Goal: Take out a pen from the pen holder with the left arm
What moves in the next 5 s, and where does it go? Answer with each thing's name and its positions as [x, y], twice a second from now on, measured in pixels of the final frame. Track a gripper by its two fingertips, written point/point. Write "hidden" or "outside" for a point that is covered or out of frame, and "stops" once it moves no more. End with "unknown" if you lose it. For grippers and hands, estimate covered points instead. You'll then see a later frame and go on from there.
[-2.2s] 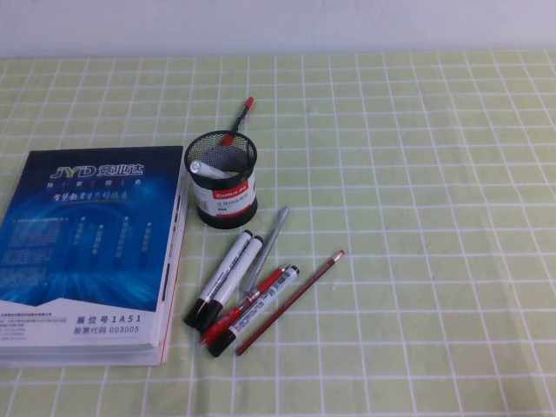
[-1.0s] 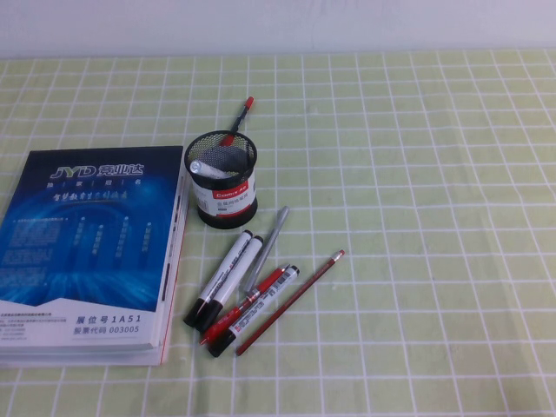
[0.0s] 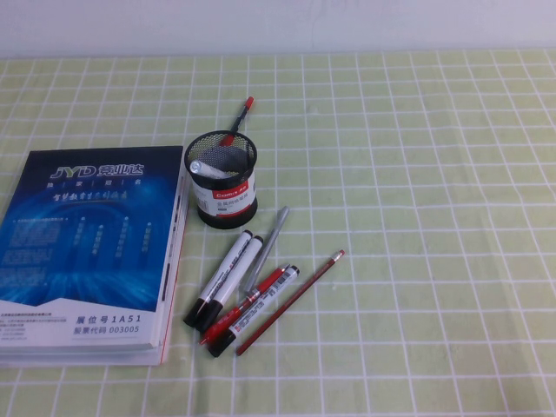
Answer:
robot's left gripper: outside outside outside outside outside outside [50, 187]/[50, 187] [134, 223]/[134, 223] [166, 160]/[166, 161] [163, 149]/[189, 154] [187, 158]/[211, 162]

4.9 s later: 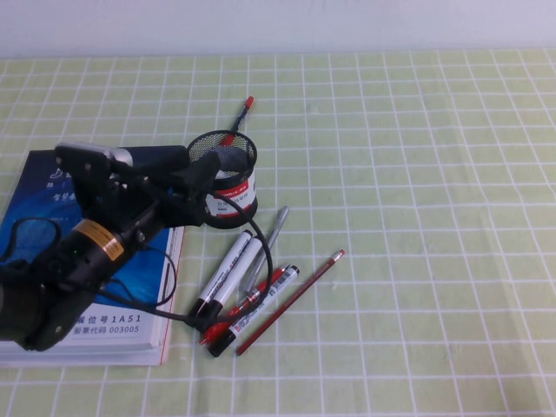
white paint marker: [219, 181] [219, 181] [220, 179] [223, 159] [224, 138] [237, 169] [264, 223] [269, 251] [260, 273] [249, 310] [242, 352]
robot's left gripper: [188, 156]/[212, 160] [188, 164]/[204, 167] [192, 162]/[199, 163] [197, 152]/[204, 153] [189, 100]/[197, 103] [177, 150]/[185, 154] [220, 204]/[227, 211] [233, 231]/[239, 237] [225, 242]/[231, 246] [215, 234]/[233, 243] [230, 216]/[230, 216]

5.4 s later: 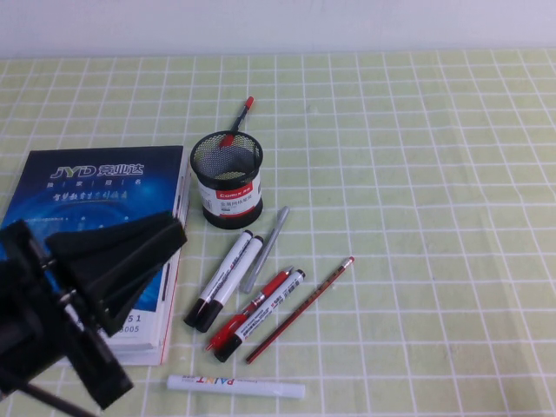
robot's left gripper: [173, 223]/[173, 223] [66, 226]/[66, 226] [59, 224]/[59, 224] outside outside outside outside outside stops

